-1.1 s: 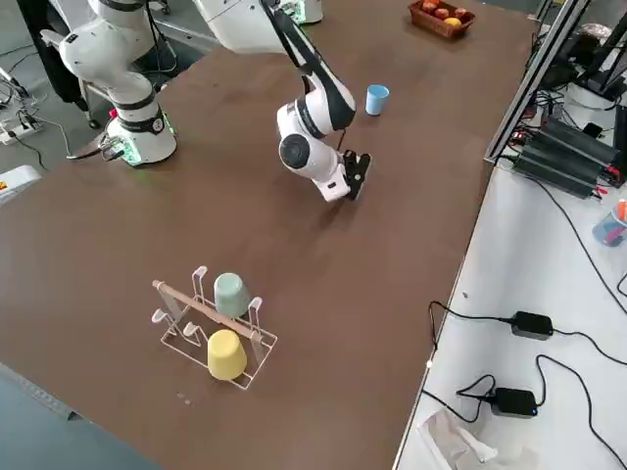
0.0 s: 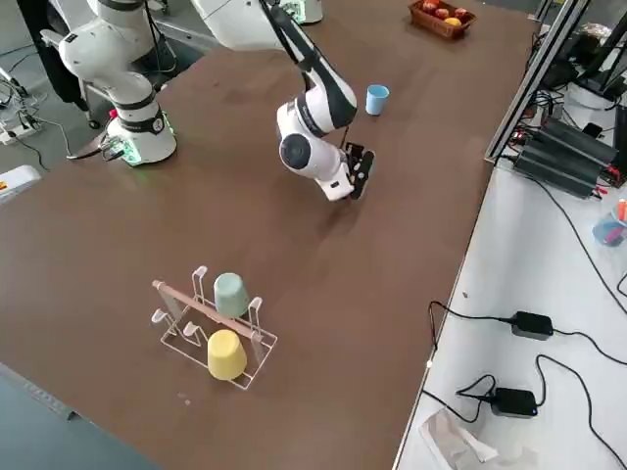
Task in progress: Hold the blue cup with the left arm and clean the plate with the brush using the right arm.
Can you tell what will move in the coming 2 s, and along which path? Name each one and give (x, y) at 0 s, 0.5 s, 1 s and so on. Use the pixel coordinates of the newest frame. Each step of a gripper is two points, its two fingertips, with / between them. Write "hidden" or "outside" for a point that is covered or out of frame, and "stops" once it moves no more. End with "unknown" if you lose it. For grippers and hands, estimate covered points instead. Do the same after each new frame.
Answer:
robot's right gripper: (352, 188)/(361, 159) (352, 167)/(365, 137) (339, 125)/(359, 99) (332, 88)/(354, 65) (310, 41)/(333, 20)

